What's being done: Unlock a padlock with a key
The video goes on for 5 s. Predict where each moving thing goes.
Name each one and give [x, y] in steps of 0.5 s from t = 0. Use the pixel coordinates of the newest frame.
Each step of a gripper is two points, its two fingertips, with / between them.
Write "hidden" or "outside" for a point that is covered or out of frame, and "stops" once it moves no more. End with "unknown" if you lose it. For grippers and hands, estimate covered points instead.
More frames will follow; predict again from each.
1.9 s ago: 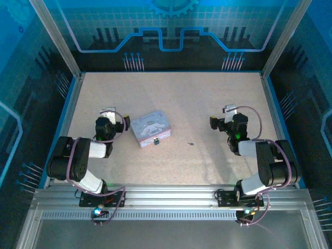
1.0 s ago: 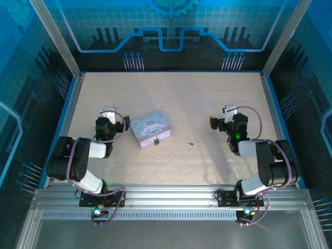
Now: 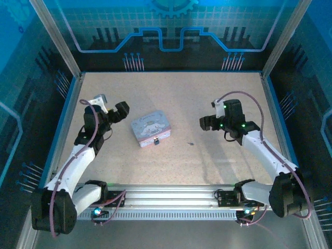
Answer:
robot's left gripper: [108, 109]/[123, 102] [136, 116]/[150, 112] [138, 117]/[151, 112] [138, 116]/[151, 112] [138, 116]/[151, 112] [138, 116]/[151, 112] [138, 116]/[151, 112] [142, 114]/[153, 108] [155, 112]/[162, 106] [168, 117]/[174, 112] [173, 119]/[177, 116]
robot's right gripper: [203, 120]/[218, 118] [192, 136]/[202, 133] [188, 141]/[195, 138] [189, 144]/[196, 140] [190, 145]/[196, 142] [193, 144]/[196, 142] [195, 144]/[196, 143] [192, 132]/[192, 132] [181, 124]/[181, 124] stops

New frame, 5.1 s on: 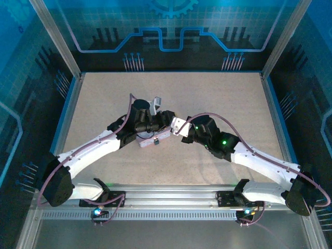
small metal key: hidden hidden hidden [167, 119] [163, 121] [157, 126] [156, 128] [160, 125] [164, 123] [168, 120] [168, 121]
robot's left gripper: [173, 119]/[177, 116] [175, 119]/[177, 118] [175, 118]/[176, 118] [166, 116]/[166, 115] [160, 117]/[160, 117] [152, 125]/[152, 124] [151, 126]/[151, 126] [155, 119]/[155, 118] [162, 112]/[163, 112] [165, 115]/[165, 115] [166, 116]/[166, 116]
robot's right gripper: [178, 123]/[178, 123] [179, 123]/[179, 123] [179, 123]/[179, 122] [181, 130]/[185, 121] [175, 130]/[179, 120] [167, 129]/[170, 120] [162, 132]/[164, 124] [165, 131]/[168, 123] [171, 127]/[173, 119] [170, 123]/[170, 117] [169, 124]/[169, 121]

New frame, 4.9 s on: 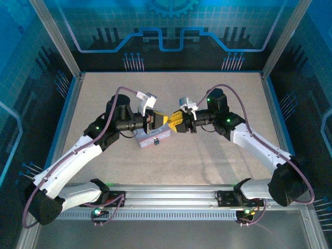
small metal key: [168, 121] [167, 121] [167, 120] [165, 121] hidden hidden hidden [165, 112] [171, 114] [171, 116] [171, 116]
robot's left gripper: [166, 115]/[166, 116] [163, 113]/[167, 115] [154, 106]/[162, 107] [149, 112]/[154, 104] [152, 115]/[155, 108] [156, 116]/[158, 111] [159, 113]/[159, 113] [160, 108]/[161, 108] [168, 108]/[168, 108] [169, 110]/[169, 111] [169, 111]/[169, 111]
robot's right gripper: [169, 125]/[169, 121] [170, 121]/[170, 121] [169, 120]/[169, 120] [169, 117]/[169, 117] [168, 115]/[168, 115] [167, 115]/[167, 115] [167, 115]/[167, 115] [176, 119]/[181, 109] [174, 123]/[175, 114] [173, 120]/[173, 114] [173, 119]/[173, 115]

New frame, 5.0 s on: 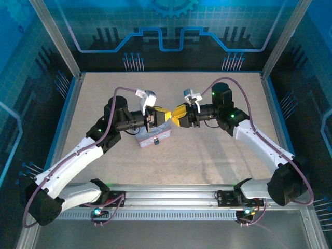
small metal key: [171, 116] [171, 116] [170, 116] [170, 117] [169, 117] [169, 116] [169, 116] [169, 117] [172, 116] [186, 121] [191, 121]
robot's left gripper: [169, 111]/[169, 111] [169, 111]/[169, 111] [169, 111]/[169, 111] [168, 112]/[168, 112] [167, 111]/[167, 111] [167, 110]/[167, 111] [167, 111]/[167, 111] [167, 111]/[167, 111] [157, 102]/[168, 111] [144, 103]/[161, 102] [136, 115]/[154, 110]
robot's right gripper: [173, 119]/[173, 115] [172, 118]/[172, 115] [171, 118]/[171, 115] [171, 118]/[171, 116] [170, 120]/[170, 117] [170, 120]/[170, 117] [170, 119]/[170, 117] [170, 117]/[170, 117] [172, 117]/[172, 117] [189, 123]/[189, 123] [195, 123]/[195, 123]

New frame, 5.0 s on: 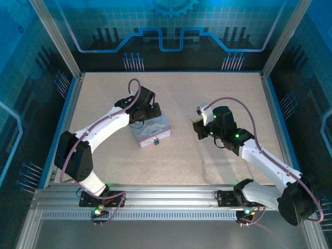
small metal key: [191, 121] [193, 121] [193, 121] [195, 122] [198, 123] [203, 123] [210, 123] [216, 124] stops
blue and pink tin box: [151, 129] [151, 129] [152, 128] [154, 128] [161, 127] [169, 126] [174, 127] stops
small teal padlock: [156, 141] [156, 141] [157, 141] [158, 140] [162, 140] [169, 140] [173, 141] [173, 141] [172, 141] [171, 141] [169, 142]
robot's left gripper: [136, 115]/[154, 110] [138, 118]/[156, 113] [140, 118]/[156, 115] [143, 117]/[159, 118] [156, 114]/[171, 118] [165, 114]/[178, 122] [171, 117]/[184, 125] [185, 130]/[197, 139] [189, 132]/[202, 141] [190, 130]/[203, 138] [189, 131]/[201, 140]
robot's right gripper: [194, 123]/[194, 123] [196, 124]/[196, 124] [197, 124]/[197, 124] [197, 124]/[197, 124] [203, 126]/[203, 126] [208, 125]/[208, 125] [212, 126]/[212, 126] [220, 128]/[220, 128] stops

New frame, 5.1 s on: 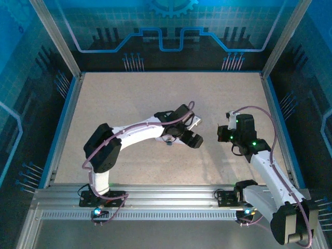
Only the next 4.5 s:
small metal key: [218, 125] [201, 123] [185, 120] [175, 120] [174, 121] [176, 115] stops
blue and pink tin box: [173, 128] [172, 129] [171, 129] [171, 129] [171, 128] [174, 123] stops
robot's left gripper: [186, 133]/[199, 142] [180, 135]/[193, 145] [158, 131]/[171, 137] [157, 140]/[169, 144] [162, 138]/[173, 141] [163, 132]/[174, 135] [161, 133]/[171, 137] [165, 133]/[173, 137] [166, 133]/[171, 136] [167, 132]/[172, 134]
robot's right gripper: [220, 129]/[220, 129] [216, 130]/[216, 130] [187, 123]/[187, 123] [176, 124]/[176, 124] [175, 124]/[175, 124] [178, 118]/[178, 118] stops

